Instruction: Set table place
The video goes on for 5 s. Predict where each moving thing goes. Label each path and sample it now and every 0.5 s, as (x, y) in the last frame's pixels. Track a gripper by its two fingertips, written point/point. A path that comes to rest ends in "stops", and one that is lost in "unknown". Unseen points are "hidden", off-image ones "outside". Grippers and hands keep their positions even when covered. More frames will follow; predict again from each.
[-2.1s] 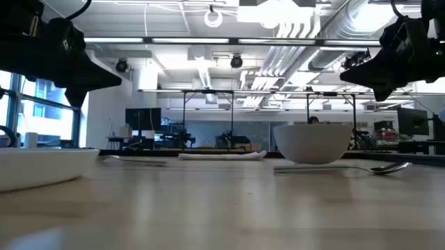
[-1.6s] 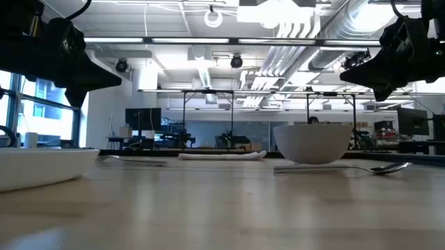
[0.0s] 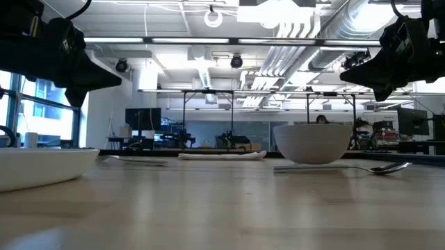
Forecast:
white plate: (33, 169) (33, 169) (33, 169) (33, 169) (33, 169) (33, 169) (33, 169) (33, 169) (33, 169) (34, 169) (63, 172)
robot's left gripper: (121, 82)/(121, 82) (121, 82)/(121, 82) (124, 74)/(124, 74) (124, 65)/(124, 65) (120, 73)/(120, 73) (88, 97)/(88, 97) (52, 126)/(44, 123) (62, 137)/(54, 138) (72, 149)/(63, 147) (48, 162)/(36, 160) (54, 161)/(53, 161)
robot's right gripper: (340, 79)/(340, 79) (340, 79)/(340, 79) (340, 79)/(340, 79) (336, 67)/(336, 67) (331, 51)/(331, 51) (328, 40)/(328, 40) (327, 37)/(327, 37) (327, 38)/(327, 38) (327, 37)/(327, 37) (326, 35)/(326, 35) (325, 34)/(325, 34)

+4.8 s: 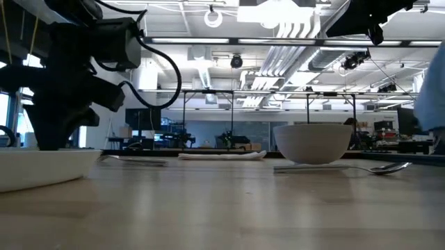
white plate: (35, 169) (104, 176) (174, 188) (202, 198) (198, 198) stops
robot's left gripper: (51, 161)/(49, 161) (101, 153)/(101, 153) (144, 161)/(144, 161) (160, 164)/(160, 164) (160, 165)/(162, 164) (159, 152)/(165, 148) (154, 97)/(161, 94) (192, 109)/(192, 109) (195, 140)/(195, 140) (187, 151)/(187, 151) (180, 154)/(180, 154)
robot's right gripper: (326, 36)/(326, 36) (324, 33)/(324, 33) (324, 33)/(324, 33) (324, 32)/(324, 32) (325, 34)/(325, 34) (326, 36)/(326, 36) (324, 51)/(324, 51) (318, 39)/(318, 39) stops

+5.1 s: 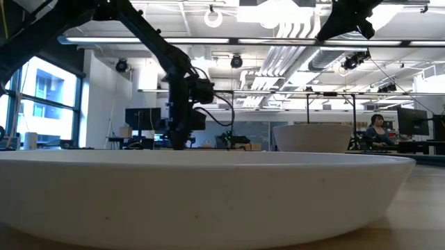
white bowl: (312, 143) (312, 143) (312, 143) (312, 143) (312, 143) (312, 143) (312, 143) (306, 126) (278, 82) (240, 64) (217, 87)
robot's left gripper: (179, 154)/(179, 154) (189, 154)/(189, 154) (187, 153)/(187, 153) (208, 101)/(208, 101) (188, 65)/(188, 65) (159, 57)/(161, 57) (141, 61)/(143, 60) (140, 61)/(143, 60) (140, 61)/(143, 60) (140, 61)/(142, 60) (138, 61)/(139, 60)
robot's right gripper: (318, 41)/(318, 41) (318, 41)/(318, 41) (319, 42)/(319, 42) (335, 64)/(335, 64) (339, 87)/(342, 89) (332, 113)/(340, 115) (322, 136)/(329, 137) (322, 145)/(322, 145) (288, 84)/(288, 84) (246, 97)/(246, 97) (231, 113)/(231, 113)

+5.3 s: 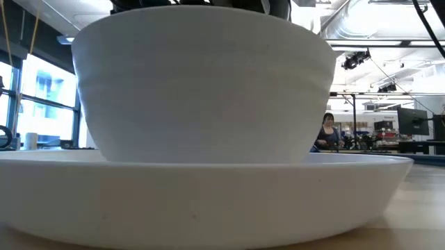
white plate: (194, 197) (191, 193) (188, 191) (188, 191) (188, 191) (188, 191) (188, 191) (188, 191) (188, 191) (188, 191) (199, 184)
white bowl: (203, 101) (194, 104) (189, 106) (189, 106) (189, 106) (189, 106) (189, 106) (189, 106) (189, 106) (189, 106) (201, 112)
metal spoon: hidden hidden (343, 168) (343, 168) (343, 168) (343, 168) (345, 168) (352, 167) stops
robot's left gripper: (136, 61)/(137, 60) (136, 61)/(137, 60) (136, 61)/(137, 59) (134, 61)/(135, 60) (143, 60)/(145, 59) stops
robot's right gripper: (243, 138)/(243, 138) (228, 116)/(231, 119) (266, 83)/(267, 83) (317, 97)/(317, 97) (330, 143)/(330, 143) (314, 171)/(314, 171) (308, 171)/(308, 171) (314, 172)/(314, 172) (257, 118)/(257, 118) (230, 147)/(230, 147) (231, 165)/(231, 165)

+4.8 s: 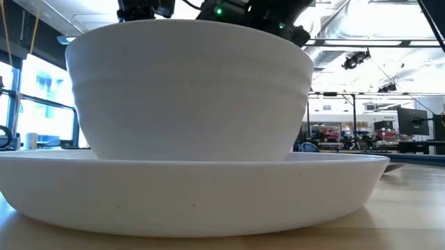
white plate: (188, 191) (216, 174) (224, 169) (229, 167) (233, 165) stops
white bowl: (189, 106) (218, 121) (226, 126) (230, 129) (233, 131) stops
metal fork: hidden (132, 160) (132, 160) (132, 160) (132, 160) (132, 160) (132, 160) (132, 160) (131, 160) (126, 142) (137, 101)
robot's left gripper: (145, 60)/(146, 58) (145, 60)/(146, 58) (142, 60)/(143, 58) (151, 63)/(151, 61) (128, 108)/(126, 106) (131, 120)/(128, 117) (129, 141)/(119, 143) (131, 158)/(118, 162) (128, 162)/(118, 165) (120, 160)/(119, 160) (133, 103)/(133, 103)
robot's right gripper: (235, 167)/(235, 167) (232, 164)/(232, 164) (243, 163)/(243, 163) (254, 104)/(254, 104) (266, 82)/(267, 83) (269, 80)/(270, 81) (272, 80)/(273, 82) stops

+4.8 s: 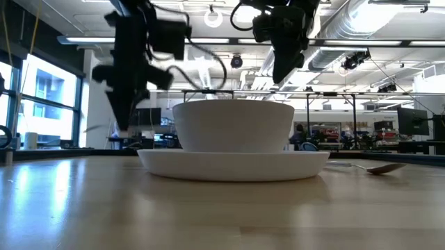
metal fork: (123, 128) (158, 61) (175, 33) (181, 31) (186, 29) (188, 30) (197, 32) (229, 47) (299, 74) (346, 81) (353, 77)
robot's left gripper: (124, 130)/(124, 130) (150, 63)/(151, 63) (179, 38)/(179, 38) (187, 33)/(187, 33) (190, 30)/(190, 30) (190, 30)/(190, 30) (192, 28)/(194, 25) (193, 24)/(195, 7) (193, 27)/(195, 12) stops
robot's right gripper: (276, 81)/(276, 83) (258, 65)/(259, 67) (224, 15)/(225, 18) (216, 12)/(218, 22) (200, 4)/(202, 15) (198, 7)/(198, 8) (199, 9)/(199, 10) (221, 39)/(221, 39) (295, 73)/(295, 73) (320, 67)/(320, 67) (322, 62)/(322, 62)

